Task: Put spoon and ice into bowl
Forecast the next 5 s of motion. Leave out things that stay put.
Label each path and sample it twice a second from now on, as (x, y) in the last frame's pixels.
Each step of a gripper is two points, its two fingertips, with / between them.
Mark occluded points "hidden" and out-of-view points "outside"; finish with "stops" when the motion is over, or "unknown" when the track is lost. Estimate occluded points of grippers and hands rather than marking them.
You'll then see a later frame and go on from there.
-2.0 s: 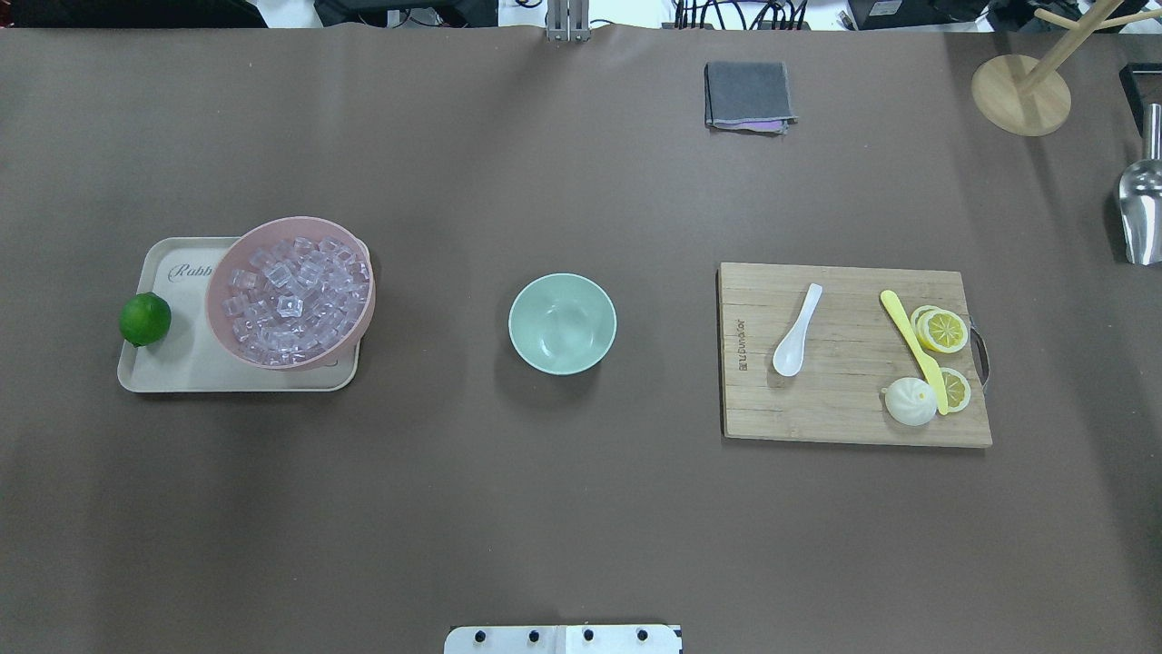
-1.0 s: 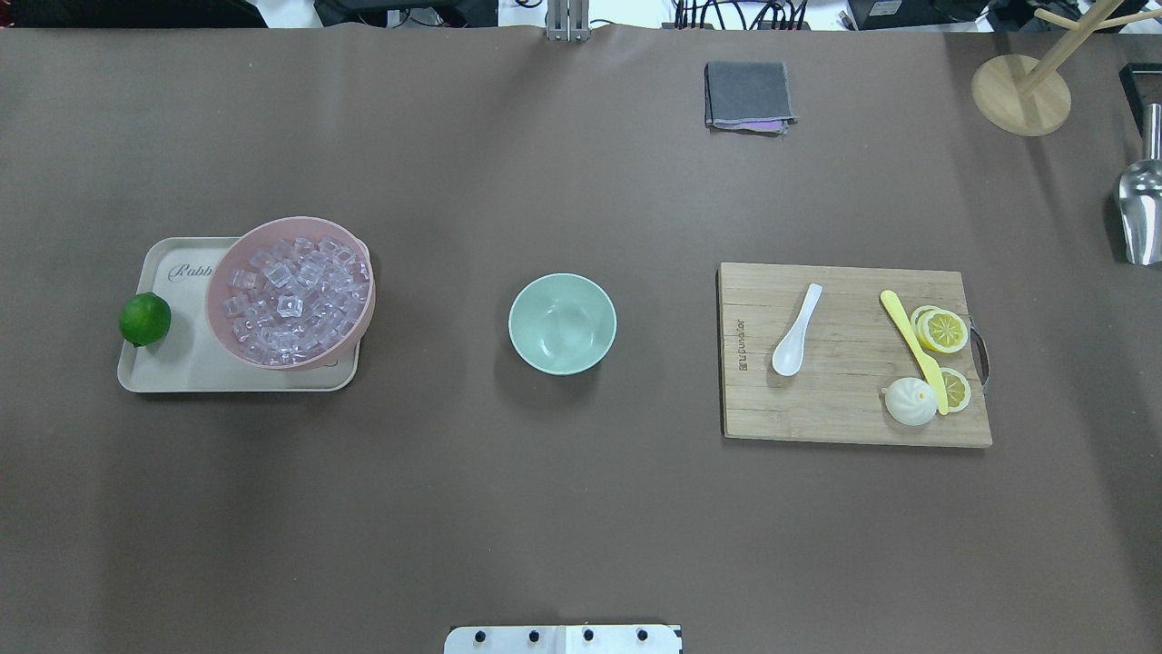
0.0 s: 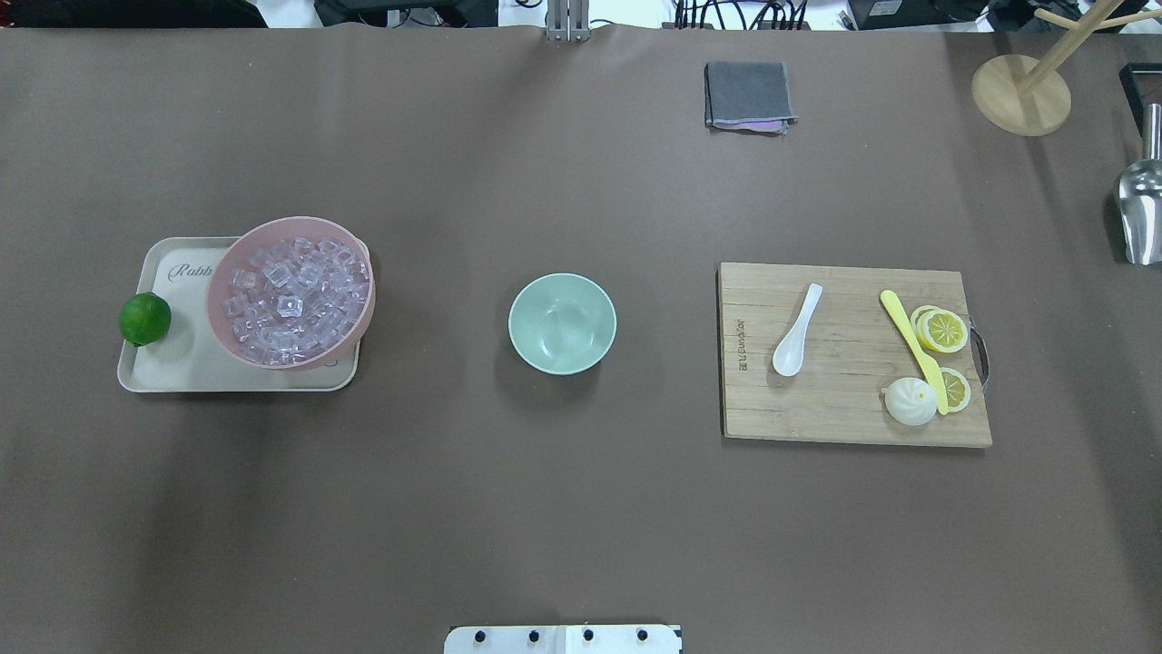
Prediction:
white ceramic spoon: (795, 334) (795, 334) (795, 334) (795, 334) (795, 334) (795, 334) (795, 334) (795, 334) (795, 334) (761, 324) (728, 314)
robot's left gripper: outside outside outside outside outside/(32, 196) (131, 214)/(202, 197) (191, 213)/(264, 198) (197, 214)/(269, 198) (201, 217)/(273, 199) (205, 222)/(277, 205) (215, 230)/(287, 216)
robot's right gripper: outside outside outside (1152, 278)/outside (1003, 291)/(1066, 300) (854, 327)/(913, 342) (794, 334)/(836, 348) (790, 314)/(822, 326) (791, 310)/(819, 320) (798, 314)/(808, 318) (759, 297)/(769, 301)

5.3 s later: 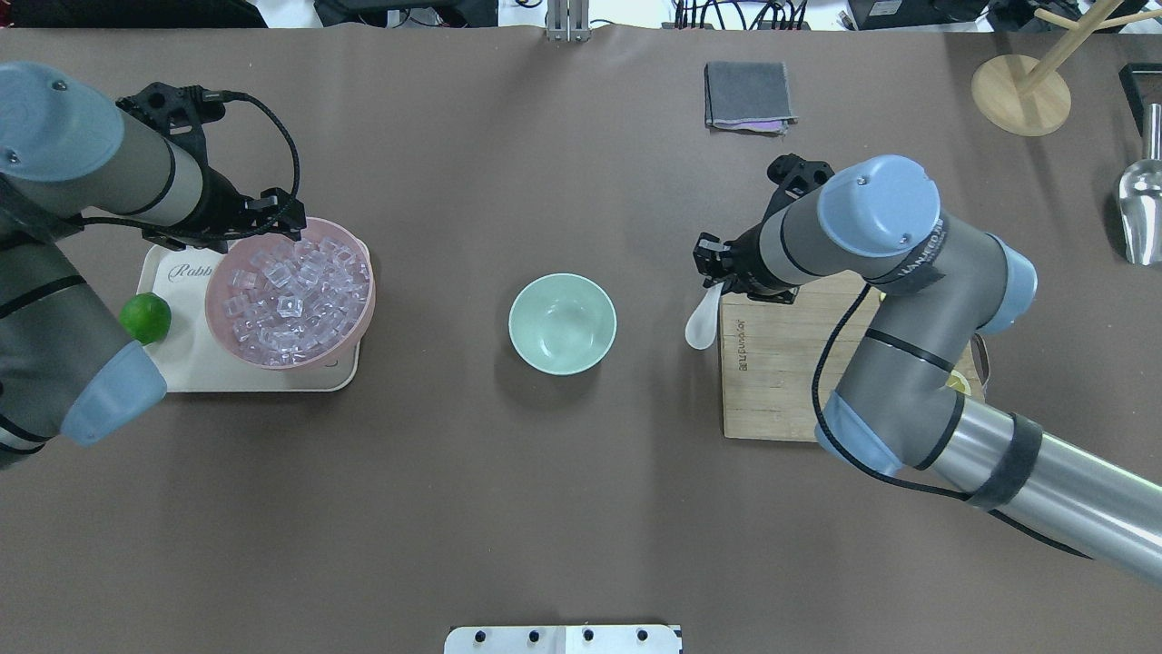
white ceramic spoon: (708, 309) (660, 308) (613, 308) (571, 309) stops
robot's left gripper: (226, 245)/(294, 234) (241, 264)/(304, 257) (250, 273)/(311, 267) (264, 285)/(322, 281) (274, 282)/(325, 280) (284, 282)/(322, 280) (291, 281)/(316, 280) (304, 277)/(305, 277) (295, 266)/(301, 266) (248, 245)/(302, 255) (254, 237)/(305, 257)
robot's right gripper: (710, 282)/(720, 288) (630, 270)/(640, 276) (594, 277)/(603, 284) (589, 273)/(606, 285) (604, 245)/(655, 279) (663, 242)/(720, 277) (689, 244)/(747, 278) (708, 244)/(767, 280) (744, 243)/(804, 278) (759, 247)/(820, 281) (823, 252)/(890, 271)

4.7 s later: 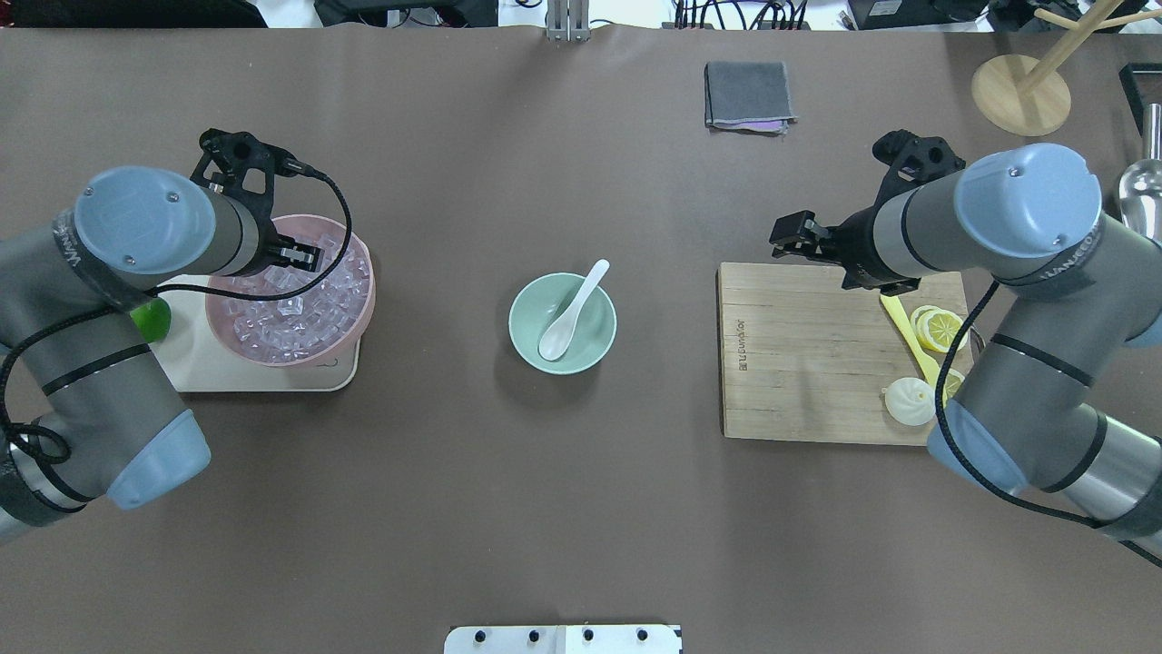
clear ice cube: (307, 287) (307, 287) hidden hidden hidden hidden hidden hidden (556, 347) stops
robot's left gripper: (250, 240)/(303, 255) (263, 243)/(312, 265) (284, 258)/(327, 279) (287, 259)/(329, 281) (294, 262)/(323, 278) (298, 251)/(314, 260) (333, 232)/(351, 240) (481, 284)/(499, 288) (524, 311)/(558, 316) (420, 247)/(495, 261) (184, 165)/(263, 189)
robot's right gripper: (780, 251)/(844, 280) (843, 253)/(911, 268) (851, 256)/(920, 270) (855, 258)/(923, 272) (860, 258)/(928, 272) (871, 263)/(939, 278) (896, 260)/(965, 274) (936, 259)/(1006, 267) (958, 252)/(1028, 261) (964, 253)/(1034, 260) (1011, 272)/(1080, 271)

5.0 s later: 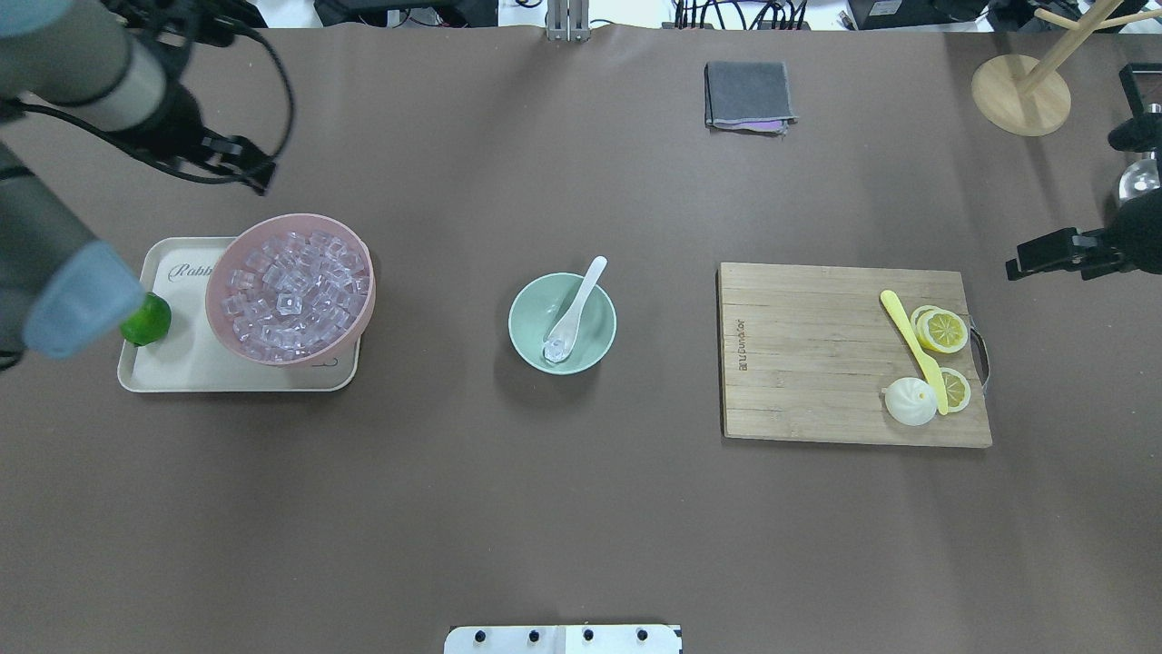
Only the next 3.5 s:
robot's left gripper: (184, 165)/(263, 189) outside outside outside outside outside outside outside
robot's right gripper: (1011, 272)/(1080, 271) (1097, 257)/outside (1153, 253)/outside (1160, 261)/outside outside outside outside outside

